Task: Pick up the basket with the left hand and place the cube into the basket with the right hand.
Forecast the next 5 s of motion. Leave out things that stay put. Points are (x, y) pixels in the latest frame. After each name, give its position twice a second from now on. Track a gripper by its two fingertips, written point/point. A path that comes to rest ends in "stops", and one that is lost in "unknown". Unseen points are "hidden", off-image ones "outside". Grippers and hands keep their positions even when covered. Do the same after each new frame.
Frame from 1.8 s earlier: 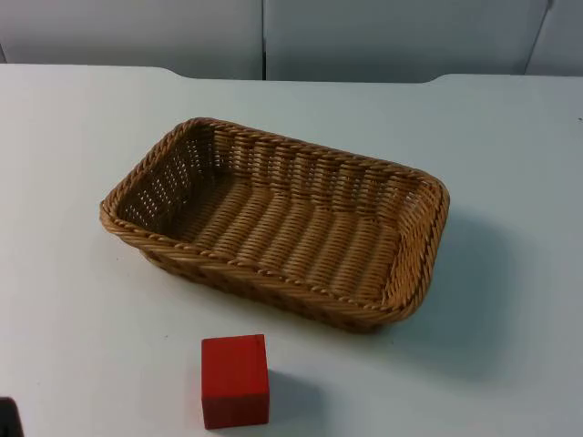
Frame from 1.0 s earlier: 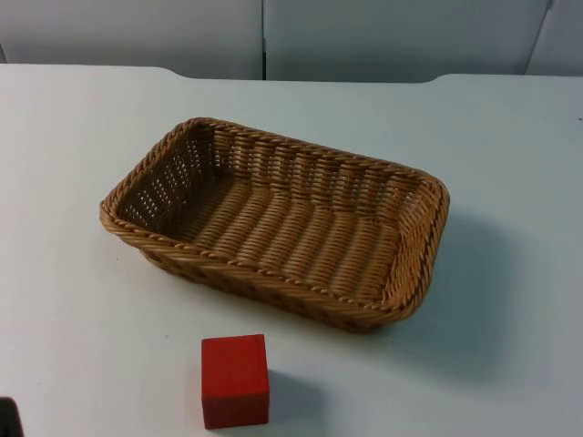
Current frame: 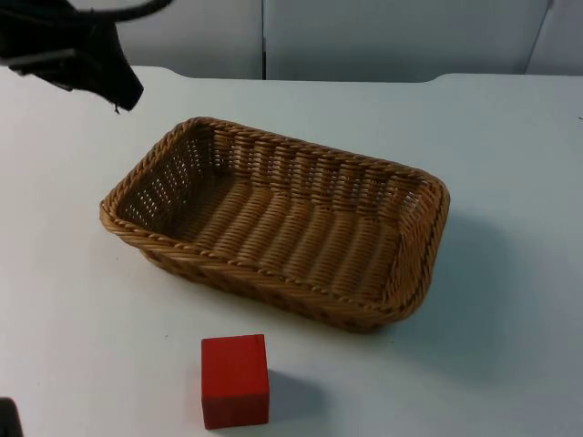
brown wicker basket: (277, 225) (277, 225) (277, 214) (266, 142) (217, 68) (231, 30) (230, 55) (222, 96) (217, 121) (216, 119) (206, 114)
left gripper: (138, 96)/(128, 106) (154, 146)/(136, 151) (167, 175)/(143, 175) (151, 99)/(134, 99) (77, 27)/(59, 29) (76, 12)/(56, 14) (78, 37)/(58, 38) (77, 69)/(56, 70) (76, 88)/(55, 89) (75, 87)/(54, 88) (67, 74)/(48, 75)

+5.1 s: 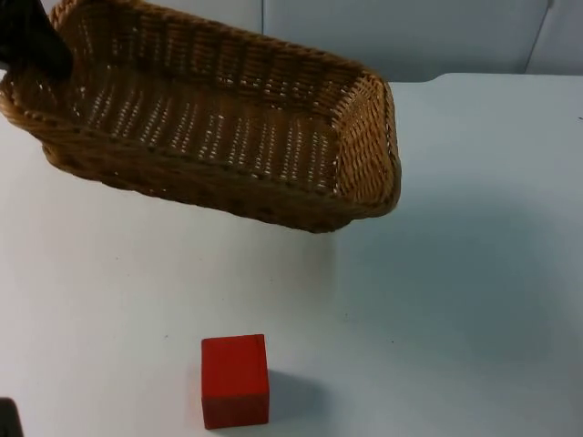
brown wicker basket: (203, 113) (189, 18) (190, 20) (218, 35) (235, 76) (233, 119) (218, 140) (216, 127) (220, 125) (249, 108) (245, 86)
left gripper: (66, 71)/(46, 72) (46, 0)/(25, 0) (46, 0)/(25, 0) (63, 0)/(42, 0) (87, 20)/(67, 20) (102, 56)/(83, 56) (97, 96)/(80, 97) (96, 91)/(79, 92) (100, 95)/(83, 95) (127, 74)/(109, 75) (115, 48)/(97, 49)
right gripper: outside outside outside outside outside outside outside (346, 226)/(354, 233) (289, 323)/(330, 323) (234, 349)/(305, 342) (201, 353)/(279, 344)

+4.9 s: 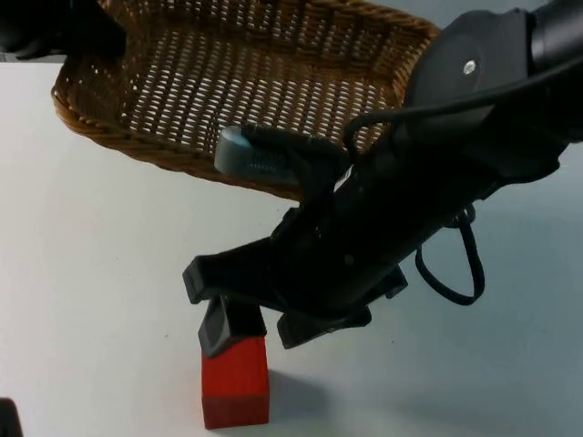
brown wicker basket: (248, 86) (235, 84) (237, 91) (239, 94) (240, 93) (239, 96) (236, 102) (242, 104) (247, 110) (251, 117) (255, 123)
red cube: (235, 381) (230, 382) (190, 395) (176, 400) (176, 400) (176, 400) (179, 398) (139, 316) (202, 232) (294, 152) (365, 94)
left gripper: (118, 49)/(100, 50) (100, 44)/(82, 45) (104, 60)/(86, 61) (106, 59)/(87, 60) (108, 58)/(89, 59) (107, 59)/(89, 60) (105, 61)/(87, 62) (109, 60)/(91, 61) (113, 63)/(94, 64) (116, 69)/(97, 70) (119, 73)/(100, 74)
right gripper: (206, 351)/(284, 341) (179, 361)/(260, 353) (199, 371)/(209, 371) (105, 252)/(117, 253) (133, 323)/(230, 303) (145, 411)/(235, 371) (147, 428)/(222, 389) (103, 337)/(187, 299) (167, 246)/(249, 213) (262, 161)/(338, 133) (335, 99)/(407, 76)

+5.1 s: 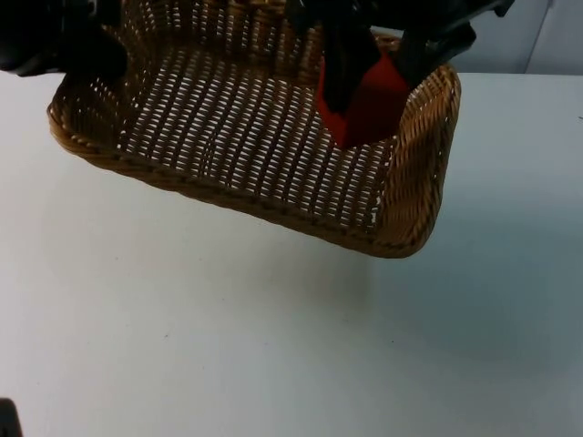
brown wicker basket: (255, 124) (254, 127) (252, 133) (252, 131) (258, 155) (255, 201) (247, 226) (240, 244) stops
red cube: (363, 100) (353, 130) (351, 211) (355, 207) (368, 207) (365, 245) (349, 265) (331, 278) (312, 273) stops
left gripper: (119, 73)/(100, 74) (120, 74)/(100, 74) (120, 76)/(101, 77) (121, 76)/(102, 77) (127, 124)/(109, 125) (124, 175)/(106, 176) (125, 186)/(86, 195) (127, 188)/(62, 206) (105, 0)/(68, 53) outside outside
right gripper: (333, 106)/(405, 82) (322, 114)/(394, 93) (315, 106)/(394, 91) outside outside outside outside outside outside outside outside

